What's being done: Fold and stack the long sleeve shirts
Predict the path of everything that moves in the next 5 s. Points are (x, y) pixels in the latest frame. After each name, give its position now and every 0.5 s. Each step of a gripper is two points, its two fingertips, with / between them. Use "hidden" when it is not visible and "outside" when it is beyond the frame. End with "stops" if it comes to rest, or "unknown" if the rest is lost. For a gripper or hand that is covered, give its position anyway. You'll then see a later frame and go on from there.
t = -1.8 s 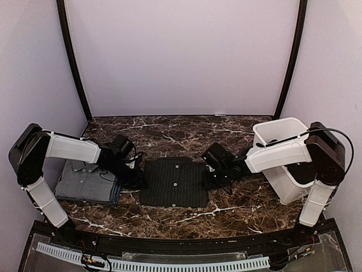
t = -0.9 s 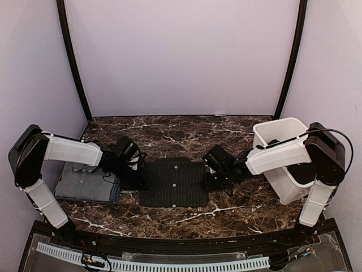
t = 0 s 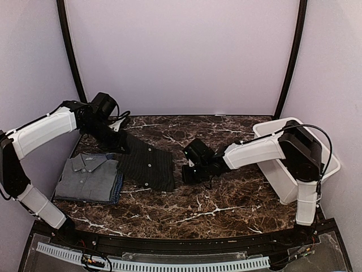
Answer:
dark pinstriped shirt: (147, 164) (146, 162) (140, 161) (135, 159) (137, 159) (142, 162) (162, 171) (180, 179) (180, 179) (180, 179) (183, 181)
robot's left gripper: (129, 153)/(129, 152) (129, 150)/(129, 150) (128, 144)/(129, 144) (134, 139)/(134, 139) (141, 146)/(141, 146) (146, 149)/(146, 149) (204, 166)/(215, 165) (160, 151)/(173, 148) (142, 173)/(156, 169) (150, 177)/(159, 173) (162, 177)/(162, 177)
robot's right gripper: (183, 179)/(187, 179) (165, 165)/(165, 165) (159, 176)/(159, 176) (139, 180)/(139, 180) (141, 180)/(141, 180) (158, 160)/(160, 160) (208, 139)/(216, 141) (204, 166)/(219, 166) (198, 177)/(214, 176) (196, 176)/(212, 176) (206, 177)/(207, 177)

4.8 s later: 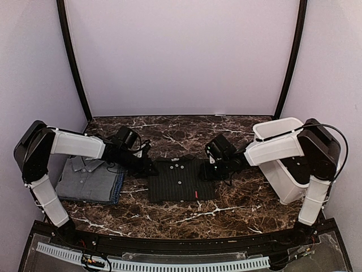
dark pinstriped shirt: (180, 179) (185, 183) (189, 186) (193, 188) (193, 188) (193, 188) (193, 188) (193, 188) (194, 187) stops
robot's left gripper: (154, 176)/(159, 174) (162, 183)/(167, 182) (153, 176)/(162, 174) (159, 168)/(166, 166) (166, 170)/(166, 170) (170, 168)/(170, 168) (170, 168)/(170, 168) (171, 167)/(171, 167) (171, 165)/(171, 165) (161, 159)/(170, 158) (175, 169)/(177, 169)
robot's right gripper: (199, 176)/(210, 176) (217, 180)/(218, 180) (213, 171)/(224, 170) (196, 165)/(208, 163) (199, 168)/(203, 168) (200, 164)/(204, 163) (199, 168)/(209, 166) (204, 163)/(204, 163) (213, 163)/(213, 163) (212, 162)/(223, 161) (214, 175)/(222, 174)

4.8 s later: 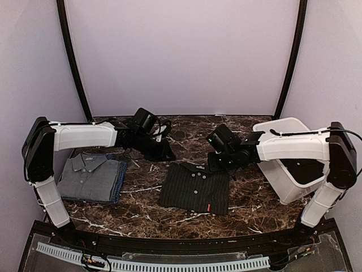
dark pinstriped shirt: (196, 188) (197, 185) (202, 174) (203, 174) (203, 174) (204, 175) (206, 176) (214, 180) (219, 183) stops
grey button-up shirt: (88, 178) (88, 178) (88, 178) (88, 178) (88, 178) (95, 175) (115, 167) (143, 159) (153, 156) stops
blue checked shirt: (92, 180) (92, 180) (92, 180) (92, 180) (92, 180) (99, 177) (117, 169) (144, 162) (154, 159) stops
robot's left gripper: (173, 159)/(175, 159) (175, 180)/(176, 179) (182, 165)/(184, 165) (162, 150)/(171, 148) (95, 161)/(109, 154) (95, 179)/(108, 170) (117, 168)/(129, 161) (150, 159)/(162, 154) (161, 157)/(173, 155) (168, 153)/(181, 152) (185, 187)/(197, 187)
robot's right gripper: (210, 164)/(218, 163) (217, 177)/(225, 177) (217, 162)/(226, 161) (197, 167)/(214, 164) (197, 183)/(216, 179) (197, 184)/(216, 180) (199, 184)/(219, 180) (209, 190)/(229, 186) (213, 194)/(233, 189) (224, 176)/(245, 176) (241, 186)/(256, 187)

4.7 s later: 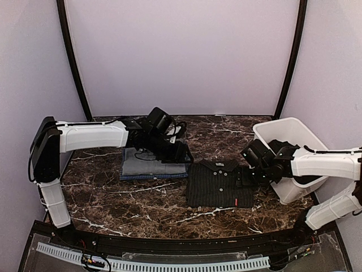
dark pinstriped shirt: (220, 184) (220, 184) (221, 182) (223, 182) (213, 162) (196, 143) (165, 143) (154, 150) stops
robot's left gripper: (181, 162)/(193, 161) (183, 191)/(195, 191) (190, 188)/(198, 188) (200, 187)/(200, 187) (209, 172)/(209, 172) (179, 140)/(180, 140) (138, 142)/(139, 142) (129, 154)/(130, 153) (127, 156)/(130, 155) (119, 155)/(127, 153) (124, 150)/(135, 147)
robot's right gripper: (236, 180)/(254, 180) (242, 186)/(256, 188) (240, 184)/(248, 185) (245, 181)/(245, 181) (245, 160)/(245, 160) (214, 133)/(214, 133) (178, 136)/(178, 136) (175, 146)/(175, 146) (181, 145)/(189, 145) (177, 164)/(183, 163) (180, 159)/(192, 157)

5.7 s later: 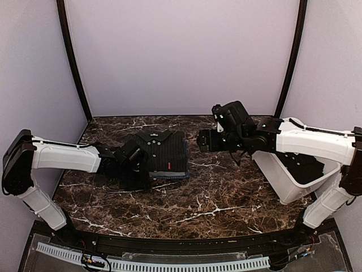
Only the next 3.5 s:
dark pinstriped shirt: (154, 152) (154, 148) (157, 133) (159, 121) stops
grey button-up shirt: (154, 156) (154, 152) (157, 138) (159, 126) stops
blue checked shirt: (155, 159) (154, 155) (157, 141) (159, 129) stops
robot's left gripper: (139, 188)/(151, 187) (142, 176)/(153, 175) (149, 157)/(158, 155) (149, 145)/(158, 143) (152, 142)/(161, 140) (150, 141)/(161, 140) (147, 137)/(165, 135) (136, 127)/(155, 125)
robot's right gripper: (198, 141)/(220, 139) (206, 139)/(229, 139) (214, 137)/(237, 138) (216, 139)/(239, 140) (218, 141)/(241, 142) (218, 142)/(241, 142) (220, 140)/(243, 141) (223, 130)/(245, 133)

